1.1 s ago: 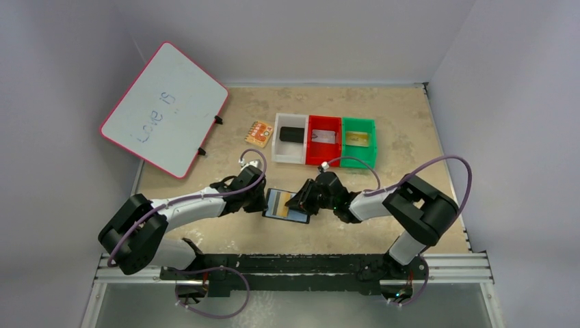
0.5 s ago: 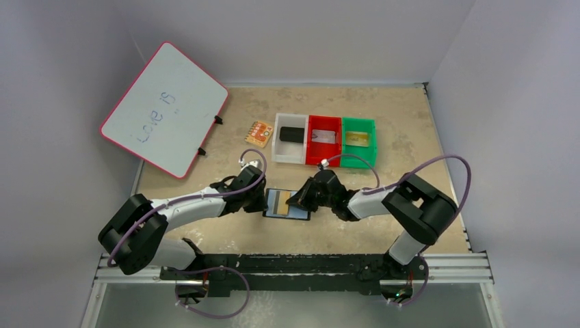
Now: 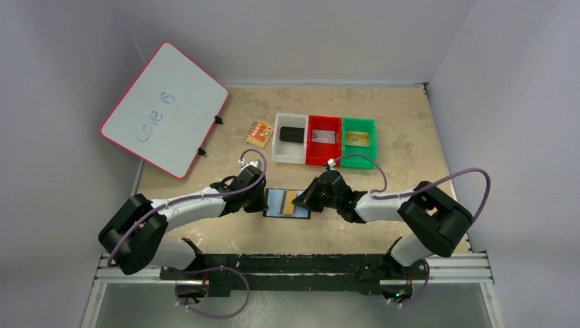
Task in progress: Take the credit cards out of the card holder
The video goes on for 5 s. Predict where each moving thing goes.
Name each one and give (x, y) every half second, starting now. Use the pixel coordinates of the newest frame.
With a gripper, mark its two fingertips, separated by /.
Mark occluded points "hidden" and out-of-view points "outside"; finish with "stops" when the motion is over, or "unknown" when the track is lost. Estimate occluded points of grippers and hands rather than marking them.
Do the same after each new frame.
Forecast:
gold card with black stripe: (289, 202) (288, 203) (287, 203) (287, 202) (300, 191) (316, 176) (339, 153) (354, 138) hidden hidden hidden
robot's left gripper: (267, 207)/(268, 207) (269, 191)/(278, 189) (275, 205)/(280, 204) (276, 205)/(279, 205) (273, 205)/(276, 204) (261, 197)/(272, 194) (244, 191)/(259, 186) (236, 191)/(255, 186) (231, 192)/(252, 187) stops
robot's right gripper: (293, 201)/(293, 201) (293, 203)/(293, 203) (293, 202)/(293, 202) (288, 201)/(288, 201) (301, 195)/(301, 195) (317, 177)/(317, 177) (359, 140)/(359, 140) (360, 126)/(360, 126) (359, 137)/(359, 137) (360, 134)/(360, 134) (357, 133)/(358, 129)

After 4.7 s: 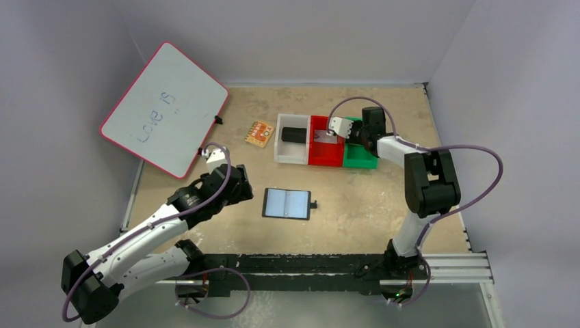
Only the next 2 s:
robot's left gripper: (227, 192)/(250, 187) (227, 193)/(249, 188) (239, 196)/(260, 191) (240, 196)/(261, 190) (200, 157)/(224, 143)
robot's right gripper: (359, 131)/(359, 131) (356, 140)/(359, 127) (353, 116)/(376, 101) (337, 184)/(353, 191) (362, 140)/(384, 143)

